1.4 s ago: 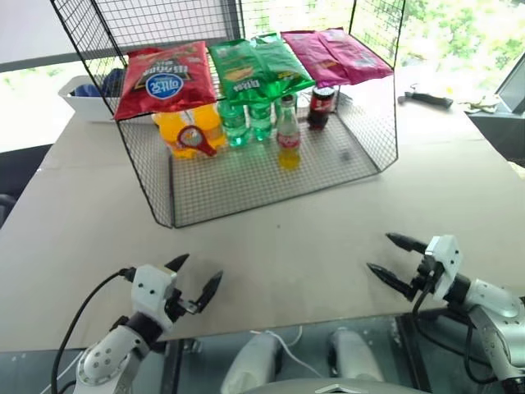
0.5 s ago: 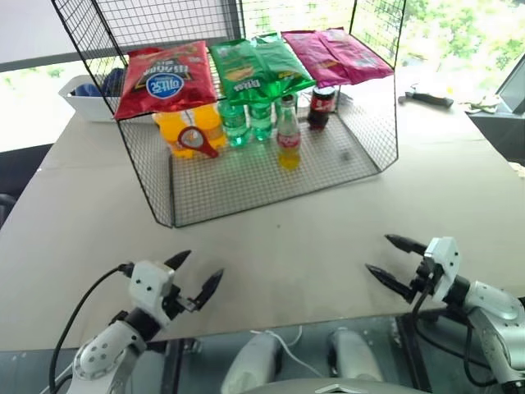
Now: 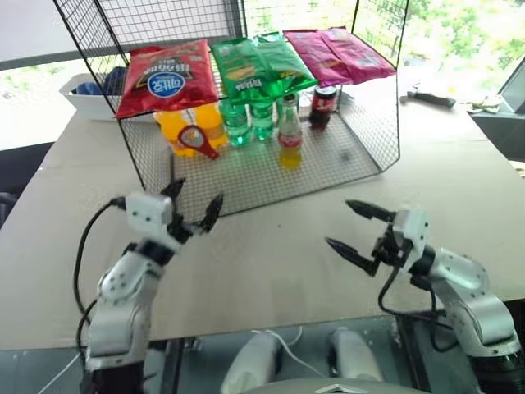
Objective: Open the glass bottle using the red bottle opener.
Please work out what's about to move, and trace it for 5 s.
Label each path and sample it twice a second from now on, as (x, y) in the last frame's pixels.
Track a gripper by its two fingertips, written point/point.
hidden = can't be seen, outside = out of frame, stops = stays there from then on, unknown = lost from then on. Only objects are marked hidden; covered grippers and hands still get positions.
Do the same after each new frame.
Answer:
red bottle opener: (197, 141) (196, 141) (195, 142) (195, 142) (198, 143) (200, 143) (249, 176) (282, 198) (293, 211) (300, 218) (304, 220)
left gripper: (185, 177)/(222, 193) (183, 162)/(220, 173) (180, 147)/(218, 154) (189, 135)/(211, 137) (194, 134)/(210, 135) (200, 133)/(210, 132) (257, 167)/(263, 167) (297, 189)/(303, 189) (310, 203)/(316, 203) (318, 211)/(325, 212) (322, 213)/(329, 215)
right gripper: (345, 201)/(325, 238) (338, 194)/(316, 230) (330, 186)/(307, 223) (324, 181)/(299, 217) (322, 174)/(297, 212) (321, 168)/(295, 208) (320, 176)/(296, 210) (305, 225)/(294, 251) (305, 229)/(294, 253) (302, 234)/(296, 245) (305, 237)/(300, 246)

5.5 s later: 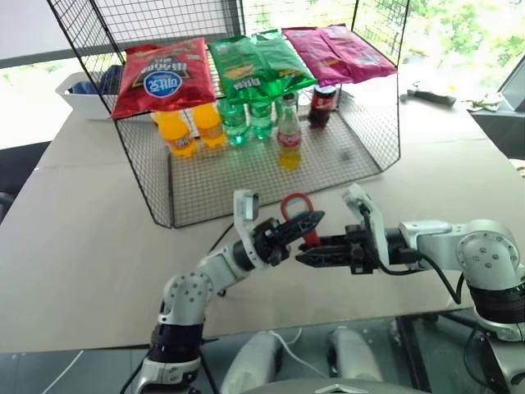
red bottle opener: (301, 219) (306, 216) (334, 203) (351, 179) (351, 165) (347, 157) (357, 130) (359, 124) (358, 126) stops
glass bottle with yellow drink: (289, 135) (289, 135) (289, 135) (290, 134) (290, 134) (290, 134) (290, 134) (290, 133) (290, 134) (292, 134) (282, 150)
metal bottle cap: (289, 98) (289, 98) (289, 97) (290, 97) (290, 96) (290, 96) (290, 95) (289, 94) (290, 95) (292, 96) (281, 116)
left gripper: (318, 211)/(325, 213) (313, 208)/(321, 211) (289, 195)/(304, 201) (273, 166)/(298, 177) (269, 137)/(300, 148) (275, 131)/(305, 142) (282, 127)/(311, 136) (284, 126)/(313, 135) (286, 123)/(313, 133) (289, 121)/(313, 130) (280, 140)/(304, 149)
right gripper: (299, 246)/(295, 258) (305, 244)/(301, 250) (330, 226)/(326, 231) (346, 199)/(341, 203) (347, 183)/(342, 186) (344, 173)/(338, 176) (356, 145)/(349, 148) (358, 138)/(351, 141) (358, 140)/(350, 142) stops

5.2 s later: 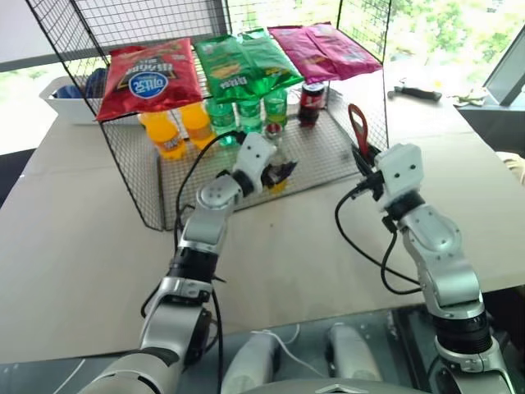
red bottle opener: (359, 129) (353, 127) (347, 127) (345, 128) (344, 129) (343, 130) (329, 137) (265, 172) (261, 175) stops
glass bottle with yellow drink: (276, 160) (263, 180) (257, 200) (254, 205) stops
metal bottle cap: (273, 128) (259, 146) (253, 165) (247, 172) (247, 173) stops
left gripper: (273, 153)/(298, 162) (261, 172)/(287, 182) (256, 190)/(284, 201) (247, 185)/(287, 203) (245, 175)/(284, 197) (244, 172)/(284, 192) (248, 176)/(281, 187) (249, 177)/(282, 189) (248, 179)/(280, 189) stops
right gripper: (358, 142)/(351, 144) (353, 140)/(345, 143) (347, 139)/(340, 142) (345, 139)/(337, 143) (344, 141)/(336, 144) (343, 141)/(336, 145) (331, 146)/(324, 151) (275, 168)/(273, 177) (274, 163)/(272, 173) stops

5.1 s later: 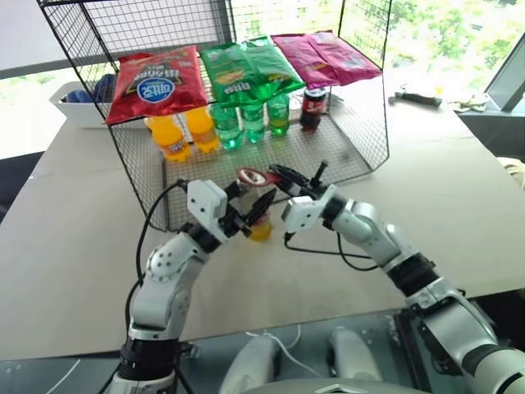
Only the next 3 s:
red bottle opener: (258, 177) (256, 170) (254, 161) (262, 147) (281, 132) (304, 156) (334, 207)
metal bottle cap: (249, 176) (267, 200) (288, 229) (301, 246) hidden hidden (342, 192)
left gripper: (244, 179)/(276, 188) (246, 178)/(278, 187) (247, 177)/(279, 187) (246, 177)/(279, 187) (242, 179)/(277, 191) (237, 194)/(274, 215) (212, 238)/(244, 259)
right gripper: (270, 165)/(268, 173) (268, 152)/(267, 160) (267, 135)/(266, 144) (273, 126)/(270, 135) (289, 131)/(284, 140) (310, 163)/(304, 169) (358, 222)/(337, 243)

